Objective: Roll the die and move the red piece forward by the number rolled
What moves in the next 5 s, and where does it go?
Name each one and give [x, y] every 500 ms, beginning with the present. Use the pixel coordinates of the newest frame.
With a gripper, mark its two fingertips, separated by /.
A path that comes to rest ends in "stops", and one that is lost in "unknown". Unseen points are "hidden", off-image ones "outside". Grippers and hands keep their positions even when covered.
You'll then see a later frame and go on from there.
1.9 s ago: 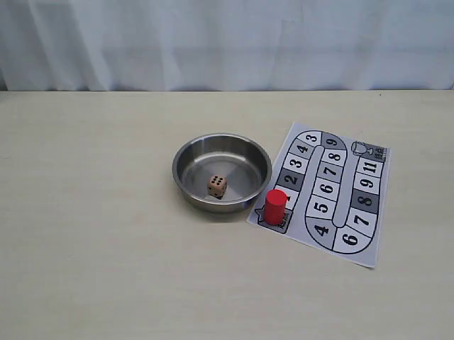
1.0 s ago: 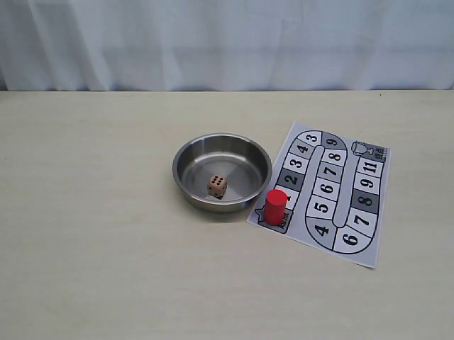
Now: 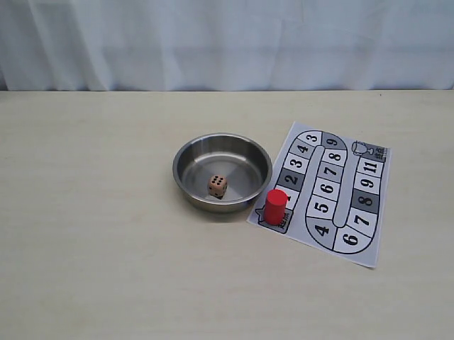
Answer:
robot's right gripper: outside [442, 47]/[453, 44] [302, 125]/[321, 115] [235, 139]/[254, 132] [207, 162]/[235, 157] [191, 164]/[219, 161] [199, 174]/[227, 167] [201, 183]/[232, 173] [203, 188]/[234, 178] [204, 185]/[231, 176] [209, 184]/[226, 178]

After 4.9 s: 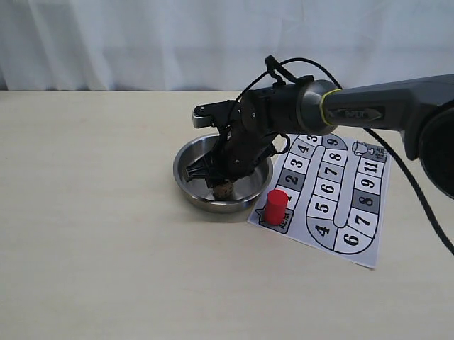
wooden die: [223, 188] [223, 173] [250, 154] [327, 166] [392, 208] [344, 243] [236, 264] stops
robot's right gripper: [209, 184]/[226, 178] [208, 178]/[226, 173] [228, 151]/[247, 146] [303, 154]/[324, 150] [413, 193]/[438, 188] [318, 210]/[353, 212] [328, 202]/[379, 201] [359, 199]/[363, 199] [372, 201]/[374, 201] [316, 224]/[319, 222] [280, 284]/[282, 282]

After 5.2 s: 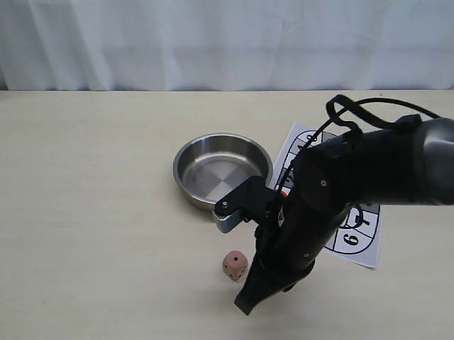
red cylinder game piece: [275, 207] [275, 207] [275, 207] [275, 207] [275, 207] [275, 207] [275, 207] [276, 206] [279, 206] [286, 188] [290, 184]
robot's right gripper: [266, 288]/[268, 286] [256, 286]/[258, 284] [255, 286]/[257, 284] [255, 260]/[257, 258] [282, 209]/[311, 196] [254, 198]/[292, 184] [253, 212]/[288, 196] [261, 209]/[281, 200] [263, 212]/[282, 203] [281, 184]/[301, 177] [277, 188]/[297, 182]

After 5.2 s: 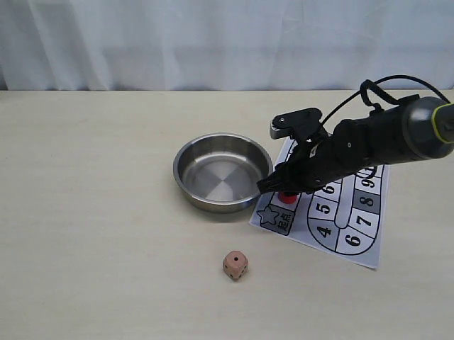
robot's right gripper: [277, 188]/[296, 181] [277, 188]/[296, 181] [274, 193]/[303, 183] [277, 166]/[308, 160] [369, 162]/[372, 162] [409, 174]/[412, 174] [415, 173]/[418, 173] [439, 158]/[442, 157] outside outside outside

